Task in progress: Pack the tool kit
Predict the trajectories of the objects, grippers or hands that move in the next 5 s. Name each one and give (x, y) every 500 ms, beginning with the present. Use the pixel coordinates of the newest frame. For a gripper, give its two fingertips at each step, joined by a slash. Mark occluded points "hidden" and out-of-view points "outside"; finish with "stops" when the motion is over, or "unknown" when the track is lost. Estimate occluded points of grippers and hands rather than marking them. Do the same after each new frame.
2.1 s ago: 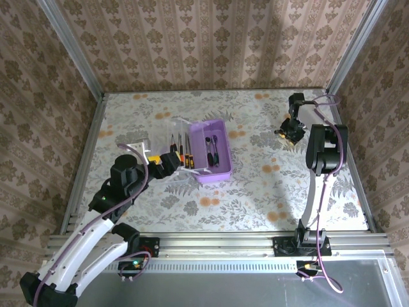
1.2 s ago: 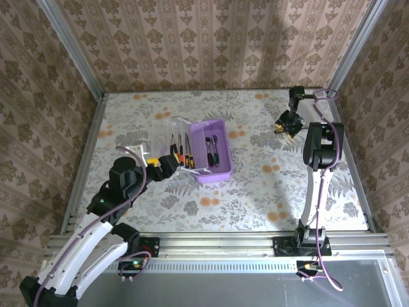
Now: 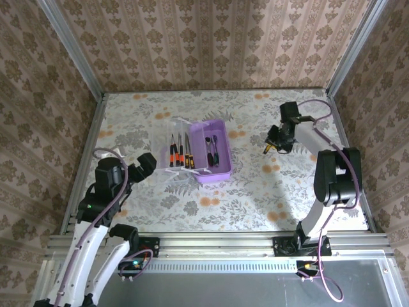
yellow and black screwdriver: (273, 141) (246, 143) (219, 146) (197, 148) (194, 147) stops
robot's left gripper: (133, 168)/(151, 157) (132, 180)/(143, 163) (141, 180)/(147, 167) (142, 180)/(148, 169) (143, 179)/(147, 172) (144, 179)/(148, 173) (140, 177)/(148, 168) (144, 179)/(151, 172) (148, 174)/(151, 171) (153, 173)/(155, 171) (152, 170)/(152, 169)
robot's right gripper: (268, 143)/(271, 145) (211, 143)/(215, 143) (197, 152)/(201, 152) (195, 152)/(201, 152) (198, 148)/(204, 148) (248, 155)/(256, 159) (249, 154)/(257, 159) (248, 163)/(254, 167) (245, 162)/(248, 164) (236, 163)/(239, 165) (231, 165)/(234, 167)

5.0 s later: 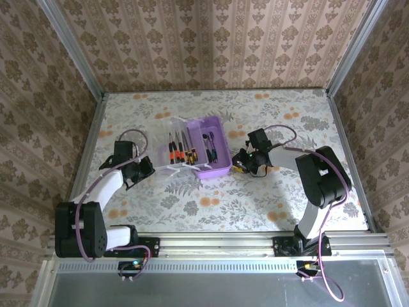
robot's left gripper: (153, 170)/(153, 170) (147, 166)/(147, 166) (144, 161)/(145, 161) (146, 156)/(146, 156) (171, 146)/(172, 146) (198, 147)/(208, 148) (170, 140)/(194, 146) (169, 141)/(192, 147) (173, 146)/(195, 152) (175, 148)/(194, 151) (174, 148)/(190, 149)
robot's right gripper: (231, 165)/(235, 167) (230, 166)/(234, 168) (223, 161)/(226, 163) (217, 165)/(221, 167) (216, 165)/(219, 167) (214, 166)/(218, 168) (231, 164)/(238, 168) (235, 168)/(246, 174) (234, 168)/(246, 174) (232, 166)/(244, 172) (227, 162)/(238, 169)

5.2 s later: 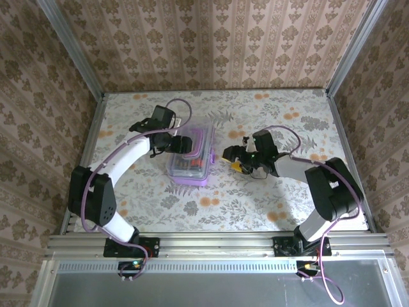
robot's right gripper: (222, 157)/(231, 165) (215, 149)/(222, 159) (213, 147)/(219, 158) (209, 142)/(214, 154) (208, 141)/(212, 154) (209, 140)/(213, 151) stops

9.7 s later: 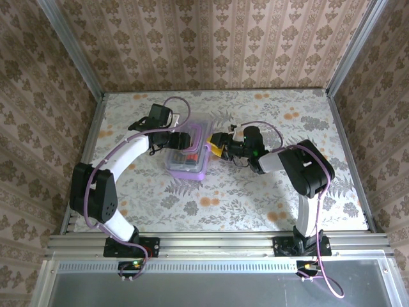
purple toolbox with clear lid: (189, 146) (190, 146) (190, 146) (190, 146) (190, 146) (191, 146) (191, 146) (191, 146) (191, 146) (193, 145) (200, 144)
robot's left gripper: (173, 143)/(188, 145) (173, 142)/(188, 144) (173, 142)/(188, 144) (174, 142)/(188, 144) (174, 142)/(188, 144) (174, 142)/(189, 144) (175, 142)/(189, 144) (175, 142)/(190, 144) (175, 142)/(190, 144) (176, 142)/(191, 144) (189, 138)/(204, 139)
robot's right gripper: (207, 140)/(210, 148) (206, 141)/(210, 147) (206, 141)/(210, 147) (208, 143)/(212, 149) (209, 144)/(213, 149) (208, 144)/(212, 150) (207, 144)/(212, 151) (209, 143)/(215, 151) (220, 145)/(220, 146) (211, 149)/(211, 150) (228, 145)/(229, 146)

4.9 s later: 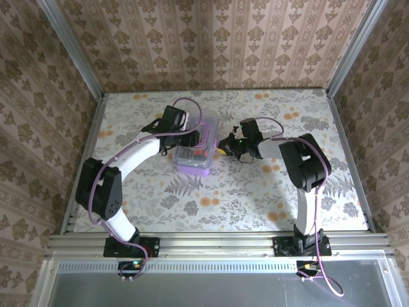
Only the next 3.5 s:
purple toolbox with clear lid: (197, 143) (213, 148) stops
robot's left gripper: (181, 139)/(196, 141) (193, 146)/(214, 146) (175, 130)/(198, 131) (138, 148)/(162, 151) (117, 154)/(141, 152) (124, 149)/(147, 149) (118, 146)/(140, 144) (119, 147)/(141, 146)
robot's right gripper: (216, 148)/(217, 148) (250, 143)/(254, 147) (262, 122)/(278, 134) (275, 143)/(298, 144) (276, 151)/(300, 149) (274, 150)/(297, 148) (274, 148)/(296, 148) (274, 140)/(296, 140)

